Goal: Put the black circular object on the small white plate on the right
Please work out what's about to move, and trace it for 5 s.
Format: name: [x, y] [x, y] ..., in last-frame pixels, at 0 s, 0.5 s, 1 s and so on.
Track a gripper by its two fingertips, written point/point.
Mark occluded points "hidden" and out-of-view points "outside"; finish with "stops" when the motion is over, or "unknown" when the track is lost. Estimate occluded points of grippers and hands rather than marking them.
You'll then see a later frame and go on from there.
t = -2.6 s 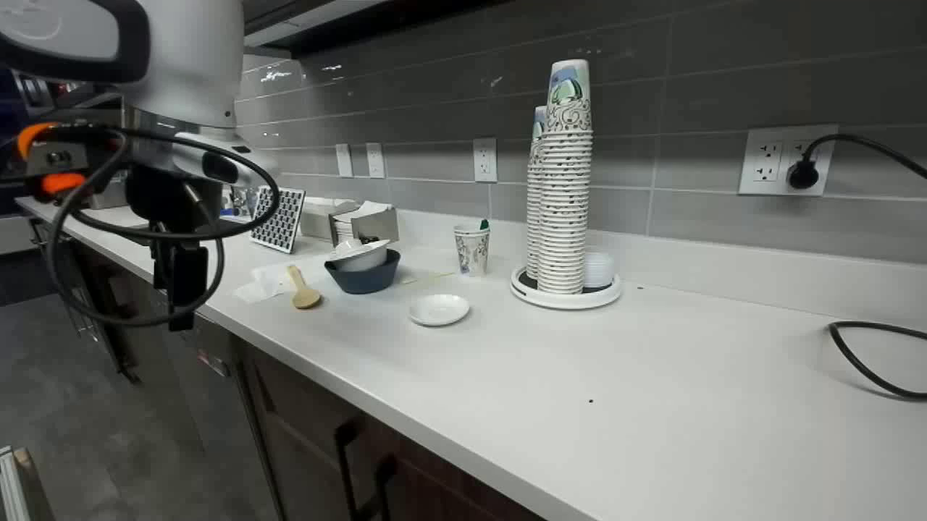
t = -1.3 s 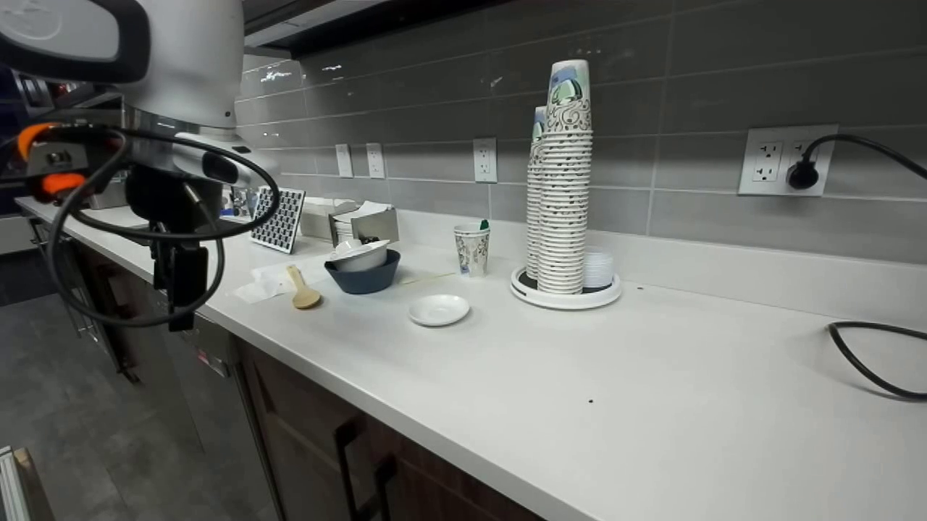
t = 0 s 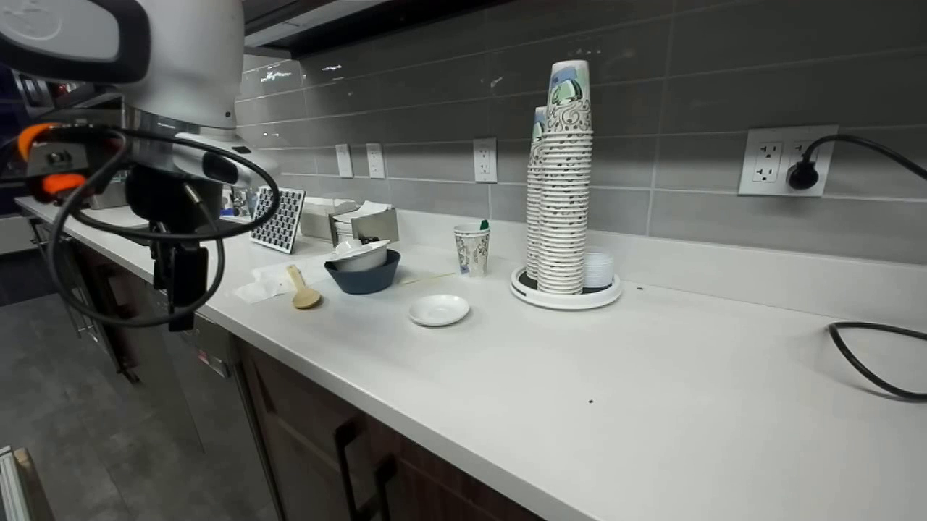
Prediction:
gripper: [180, 329]/[166, 291] [180, 329]/[166, 291] [180, 329]/[166, 291] [184, 326]/[171, 288] [276, 236]/[248, 208] [327, 199]/[292, 187] [355, 192]/[323, 185] [356, 189]/[323, 183] [374, 200]/[341, 200] [379, 222]/[348, 222] [381, 227]/[350, 227]

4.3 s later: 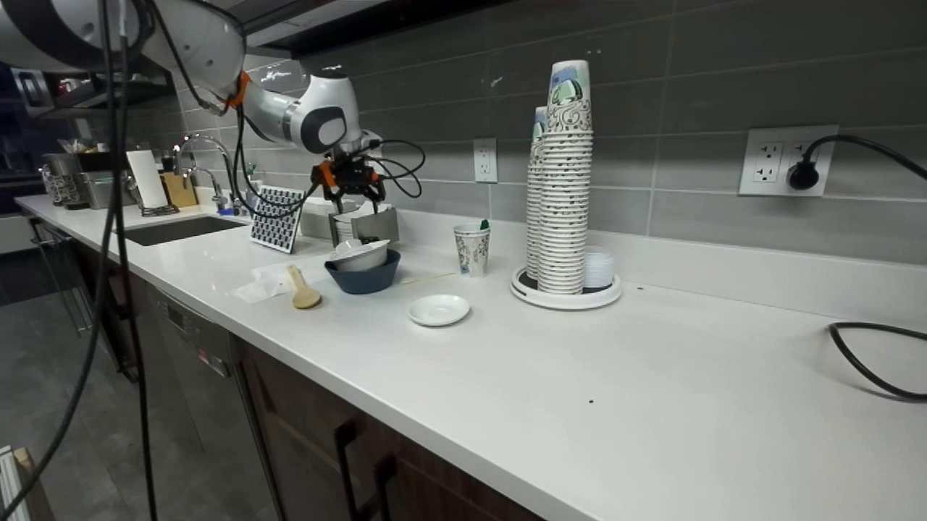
black round object: hidden hidden hidden hidden hidden hidden [366, 220] [366, 214] [366, 207] [391, 213] [416, 253]
gripper: [375, 212]/[343, 212] [381, 227]/[350, 227] [381, 231]/[352, 232] [385, 242]/[359, 243] [378, 246]/[367, 246] [373, 231]/[366, 230] [365, 223]/[358, 221] [362, 214]/[356, 211] [366, 209]/[359, 206] [390, 215]/[383, 212] [414, 255]/[410, 252]

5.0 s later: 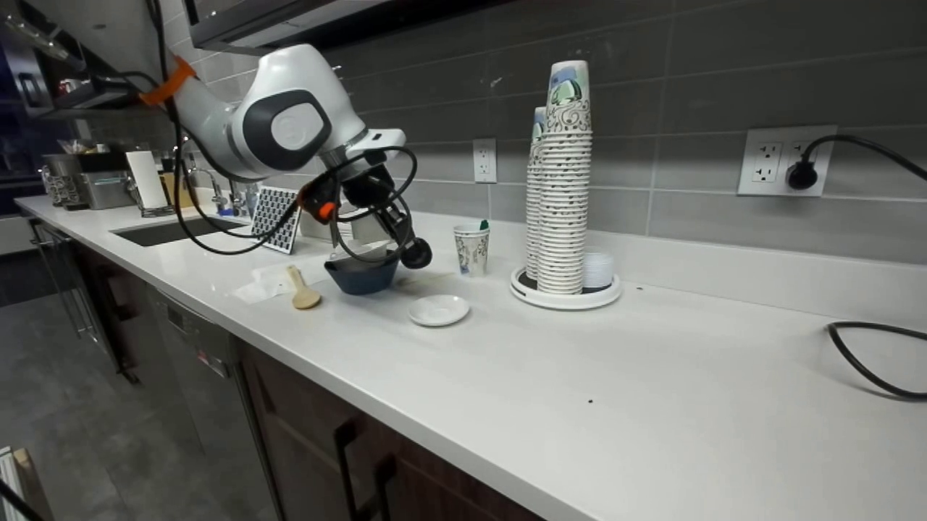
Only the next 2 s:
black round object: [416, 253] [398, 263] [411, 271] [430, 289] [435, 300]
gripper: [414, 255]/[410, 252] [395, 262]/[392, 258] [409, 273]/[407, 269] [429, 290]/[427, 286] [432, 302]/[431, 293]

